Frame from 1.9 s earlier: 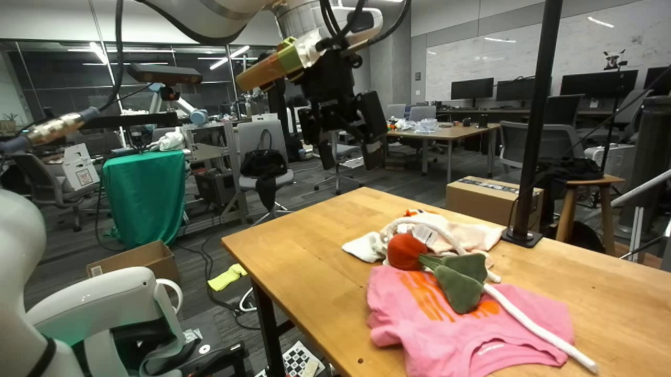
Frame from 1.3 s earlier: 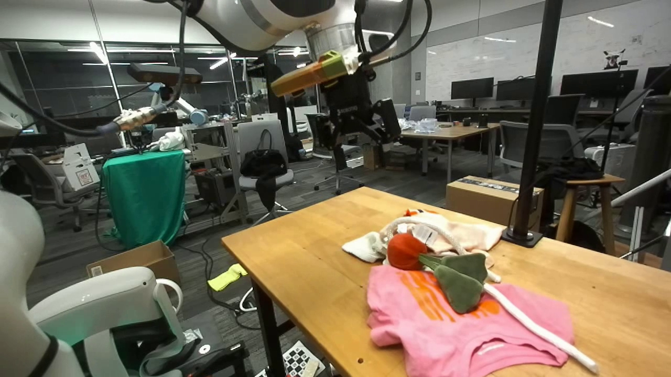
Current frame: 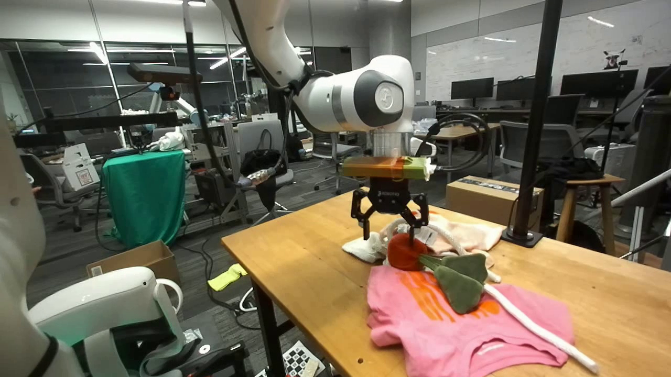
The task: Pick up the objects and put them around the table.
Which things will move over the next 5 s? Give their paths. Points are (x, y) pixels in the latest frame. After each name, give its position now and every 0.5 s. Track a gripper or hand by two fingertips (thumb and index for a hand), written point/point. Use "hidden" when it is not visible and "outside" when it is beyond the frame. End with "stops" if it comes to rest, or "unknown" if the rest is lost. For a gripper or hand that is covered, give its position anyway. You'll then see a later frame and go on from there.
red plush radish with green leaves: (439, 269) (447, 274) (451, 278) (459, 279) (485, 264) (537, 237) (621, 237) hidden hidden hidden hidden
pink shirt with orange lettering: (462, 320) (463, 321) (464, 322) (472, 324) (484, 326) stops
white rope: (475, 278) (477, 279) (479, 280) (484, 281) (492, 280) stops
gripper: (411, 244)/(369, 240) (424, 251)/(382, 246) (426, 260)/(398, 256) (422, 261)/(414, 260) (453, 243)/(446, 243) (500, 203)/(492, 204) (609, 214)/(597, 215) outside outside outside outside

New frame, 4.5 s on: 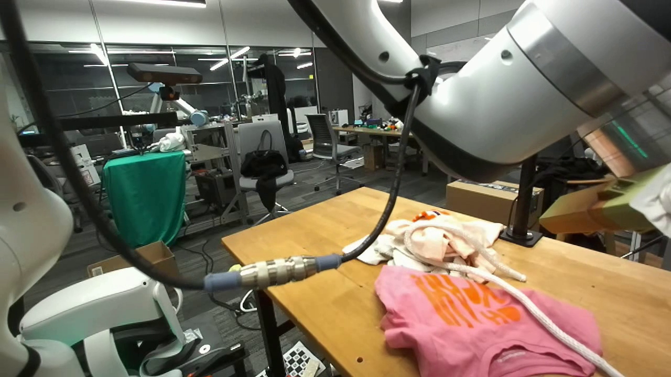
peach cloth with orange print: (446, 239) (446, 239) (446, 239) (446, 239) (446, 239) (446, 239) (446, 239) (447, 238) (448, 237) (445, 219) (440, 180)
white rope: (494, 280) (494, 280) (494, 280) (494, 280) (494, 280) (494, 280) (494, 280) (494, 280) (494, 280) (494, 272) (491, 258)
human hand: outside outside outside (17, 149)/(27, 154) (52, 152)/(72, 157) (58, 167)/(83, 174) (57, 179)/(75, 184) outside outside outside outside
gripper: outside outside (595, 215)/(535, 220) (471, 186)/(433, 195) (428, 185)/(393, 194) (429, 195)/(394, 203) (440, 210)/(405, 217) (448, 218)/(426, 222) (443, 222)/(440, 223) (446, 195)/(443, 196) (445, 146)/(442, 147)

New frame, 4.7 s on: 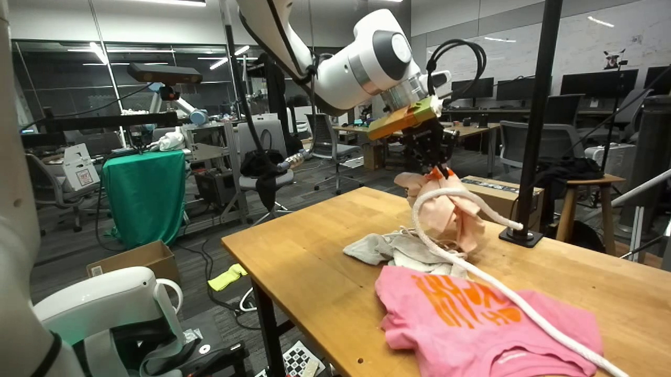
peach cloth with orange print: (443, 209) (439, 165) (405, 164) (369, 165) (353, 167) (354, 170) (355, 174) (357, 181) (359, 191) (361, 199) (361, 199)
white rope: (494, 268) (490, 253) (489, 265) (488, 279) (488, 285) stops
human hand: outside outside outside (88, 98)/(102, 104) (100, 103)/(113, 108) (123, 113)/(134, 117) (145, 122)/(155, 125) outside outside outside outside
gripper: (446, 177)/(443, 178) (441, 135)/(438, 136) (414, 119)/(411, 120) (367, 130)/(364, 131) (342, 150)/(340, 151) (339, 156)/(337, 157) (349, 154)/(348, 154) (358, 155)/(355, 155) (369, 148)/(353, 152) (395, 149)/(372, 157) (418, 174)/(392, 180)

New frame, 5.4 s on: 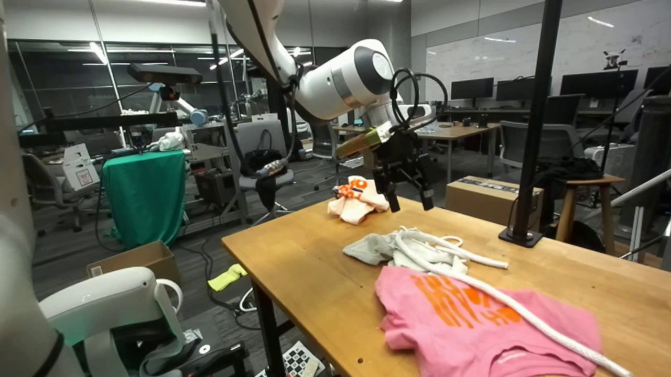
pink shirt with orange lettering: (484, 326) (484, 326) (484, 326) (484, 326) (484, 326) (484, 326) (486, 327) (485, 326) (484, 324) (471, 287) (452, 228)
white rope: (488, 285) (488, 285) (488, 285) (488, 285) (488, 285) (488, 285) (488, 285) (486, 285) (484, 285) (479, 285) (471, 285)
gripper: (429, 207)/(398, 210) (450, 260)/(408, 255) (452, 288)/(403, 273) (436, 310)/(385, 289) (427, 331)/(377, 307) (440, 327)/(390, 310) (455, 334)/(404, 321) (448, 336)/(416, 328) (443, 320)/(438, 318) (441, 254)/(435, 253) (436, 166)/(431, 166)

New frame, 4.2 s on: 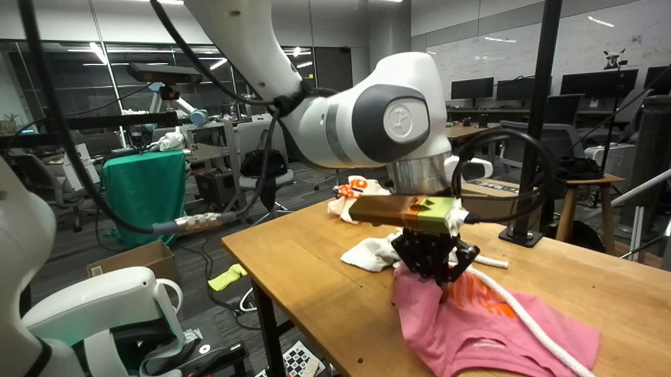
pink shirt with orange lettering: (483, 323) (463, 263) (444, 204) (426, 158) (434, 157) (491, 125) (575, 96) (634, 75) (625, 259) (622, 290) (622, 290)
white rope: (483, 285) (475, 285) (468, 286) (461, 286) stops
gripper: (442, 301)/(437, 299) (439, 215)/(434, 215) (433, 140)/(428, 141) (424, 118)/(419, 120) (430, 122)/(425, 123) (486, 86)/(481, 87) (560, 50)/(554, 53) (654, 13)/(642, 20) outside outside/(607, 26) (541, 53)/(499, 83)

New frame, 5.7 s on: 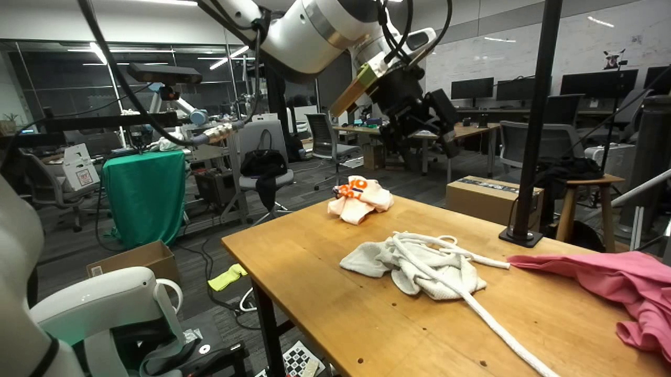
white towel: (415, 268) (415, 268) (415, 268) (415, 268) (415, 268) (415, 268) (418, 268) (417, 266) (415, 264) (378, 241) (367, 223)
white rope: (461, 286) (461, 286) (461, 286) (461, 286) (461, 286) (461, 286) (464, 286) (463, 285) (461, 285) (450, 283) (447, 282)
human hand: outside (13, 167)/(31, 170) outside outside outside outside outside outside outside (10, 130)/(31, 132) (10, 122)/(37, 127)
gripper: (455, 156)/(418, 170) (439, 193)/(400, 203) (420, 225)/(381, 229) (400, 241)/(365, 236) (392, 256)/(362, 243) (399, 273)/(369, 257) (410, 277)/(377, 262) (408, 279)/(387, 269) (393, 267)/(389, 266) (363, 228)/(359, 227) (355, 198)/(351, 197)

